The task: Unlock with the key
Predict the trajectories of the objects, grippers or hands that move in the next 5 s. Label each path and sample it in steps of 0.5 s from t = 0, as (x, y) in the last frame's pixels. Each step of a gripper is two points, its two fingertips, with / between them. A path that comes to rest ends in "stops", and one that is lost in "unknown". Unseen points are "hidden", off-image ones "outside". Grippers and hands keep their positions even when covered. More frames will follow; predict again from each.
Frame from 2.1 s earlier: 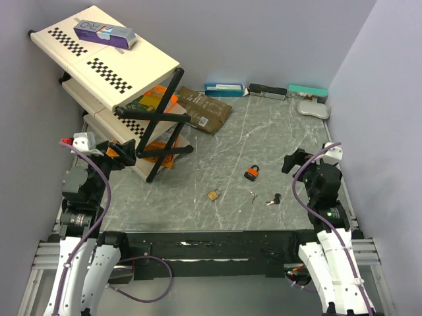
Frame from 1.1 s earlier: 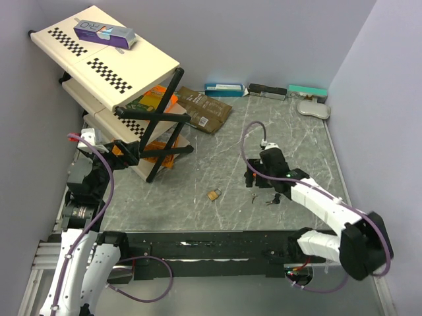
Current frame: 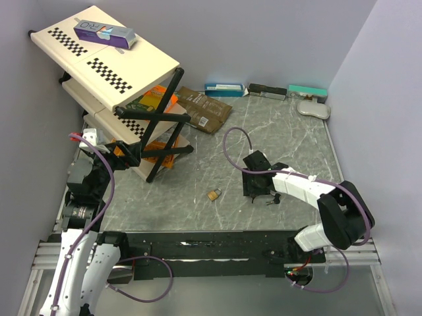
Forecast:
small silver keys: (253, 196) (253, 196) (251, 194) (248, 188) (241, 183) (232, 184) (225, 188) (223, 189) stops
robot's left gripper: (115, 143)/(139, 142) (116, 143)/(140, 142) (117, 143)/(141, 143) (123, 143)/(146, 144) (144, 141)/(163, 148) (202, 164)/(215, 178) (213, 163)/(223, 179) (216, 171)/(223, 187) (222, 186)/(223, 202) (225, 190)/(224, 197) (225, 193)/(225, 195)
robot's right gripper: (246, 194)/(258, 193) (253, 195)/(253, 195) (251, 193)/(252, 193) (248, 187)/(249, 186) (242, 176)/(243, 176) (231, 181)/(231, 181) (225, 185)/(225, 185) (224, 187)/(224, 187) stops

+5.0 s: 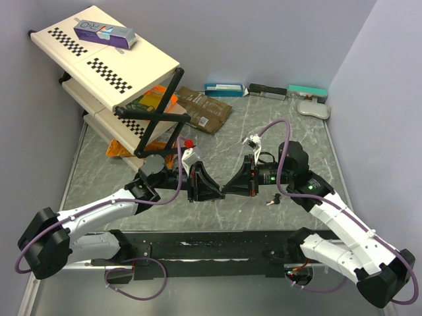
small silver keys: (222, 191) (223, 190) (223, 189) (222, 189) (220, 195) (220, 202) (217, 205) (217, 204) (218, 204) (212, 211) (201, 223)
robot's left gripper: (225, 193)/(225, 195) (224, 190)/(224, 196) (223, 192)/(223, 192) (220, 189)/(220, 189) (216, 189)/(216, 189) (216, 200)/(216, 201) (216, 204)/(216, 204) (216, 204)/(216, 204) (216, 204)/(216, 204) (215, 199)/(216, 201) (209, 170)/(219, 181)
robot's right gripper: (222, 189)/(222, 189) (223, 189)/(223, 189) (224, 188)/(224, 188) (224, 186)/(224, 186) (221, 193)/(226, 184) (221, 192)/(224, 188) (218, 195)/(220, 193) (217, 199)/(217, 198) (217, 200)/(217, 199) (216, 197)/(216, 197) (214, 183)/(214, 183)

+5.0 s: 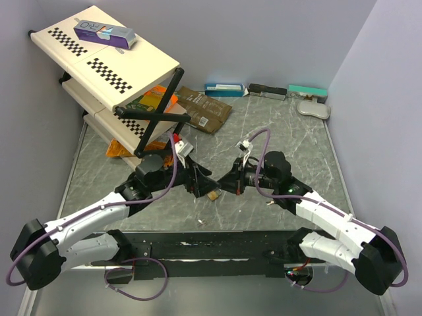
small silver keys: (201, 223) (201, 223) (201, 223) hidden hidden hidden (208, 218) (214, 200) (218, 193) stops
robot's left gripper: (211, 172)/(220, 184) (174, 161)/(187, 163) (171, 163)/(185, 165) (170, 163)/(185, 166) (170, 163)/(185, 166) (170, 163)/(184, 165) (174, 163)/(187, 168) (200, 177)/(207, 191) (211, 184)/(218, 194) (215, 186)/(222, 194) (220, 190)/(221, 191)
robot's right gripper: (213, 185)/(213, 185) (210, 200)/(210, 200) (198, 215)/(204, 211) (200, 218)/(206, 214) (201, 221)/(206, 217) (202, 221)/(203, 221) (212, 214)/(212, 214) (217, 192)/(217, 192) (218, 188)/(218, 188) (219, 186)/(219, 186) (219, 184)/(219, 184)

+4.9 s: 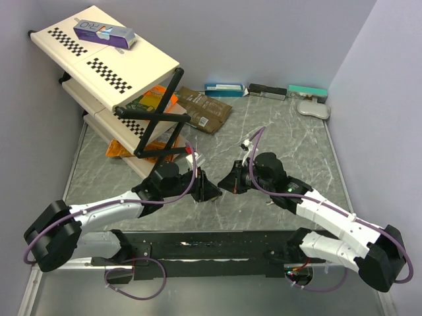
small silver keys: (219, 192) (218, 197) (217, 203) (216, 202) (214, 198) (214, 196) (213, 196) (215, 201) (213, 203) (213, 203) hidden
robot's left gripper: (219, 190)/(222, 192) (220, 193)/(220, 193) (219, 206)/(219, 206) (215, 195)/(215, 195) (214, 195)/(214, 195) (214, 195)/(214, 195) (213, 195)/(213, 196) (208, 191)/(215, 196) (200, 183)/(212, 191) (188, 178)/(202, 181) (187, 179)/(202, 182)
robot's right gripper: (219, 184)/(219, 184) (220, 186)/(220, 186) (219, 198)/(226, 190) (216, 211)/(220, 204) (214, 202)/(216, 198) (214, 199)/(214, 199) (213, 199)/(213, 199) (216, 200)/(216, 200) (219, 200)/(219, 200) (216, 208)/(221, 205) (213, 204)/(219, 200)

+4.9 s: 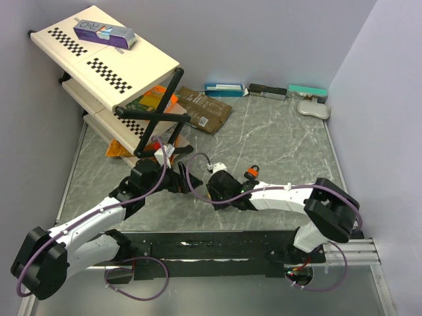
small silver keys: hidden (210, 203) (212, 203) (196, 203) (193, 203) hidden hidden hidden hidden hidden hidden
robot's left gripper: (187, 179)/(202, 182) (186, 180)/(201, 183) (189, 185)/(202, 189) (194, 188)/(206, 191) (181, 187)/(196, 185) (170, 187)/(185, 184) (171, 186)/(186, 184) (172, 190)/(187, 188) (173, 191)/(188, 189) (173, 186)/(188, 186) (167, 184)/(185, 185)
robot's right gripper: (213, 203)/(220, 200) (215, 203)/(218, 202) (216, 203)/(218, 202) (216, 204)/(216, 204) (207, 201)/(208, 200) (191, 204)/(200, 200) (195, 203)/(204, 200) (196, 203)/(204, 200) (195, 204)/(204, 200) (191, 200)/(202, 196) (189, 199)/(200, 195)

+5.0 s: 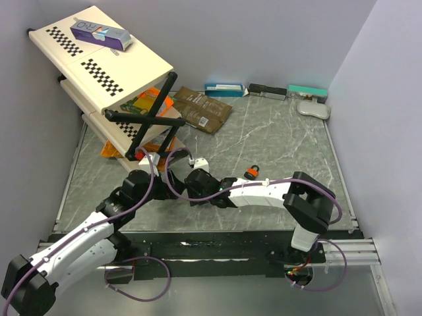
robot's left gripper: (167, 184)/(185, 185) (163, 187)/(182, 187) (162, 188)/(182, 187) (164, 188)/(183, 187) (175, 188)/(193, 188) (182, 192)/(199, 192) (182, 190)/(198, 189) (175, 192)/(190, 187) stops
robot's right gripper: (189, 199)/(200, 195) (189, 201)/(197, 198) (191, 200)/(197, 198) (195, 199)/(197, 198) (201, 200)/(201, 200) (205, 204)/(205, 204) (198, 205)/(203, 203) (192, 202)/(199, 197) (190, 201)/(197, 196) (189, 198)/(194, 194) (191, 196)/(191, 196)

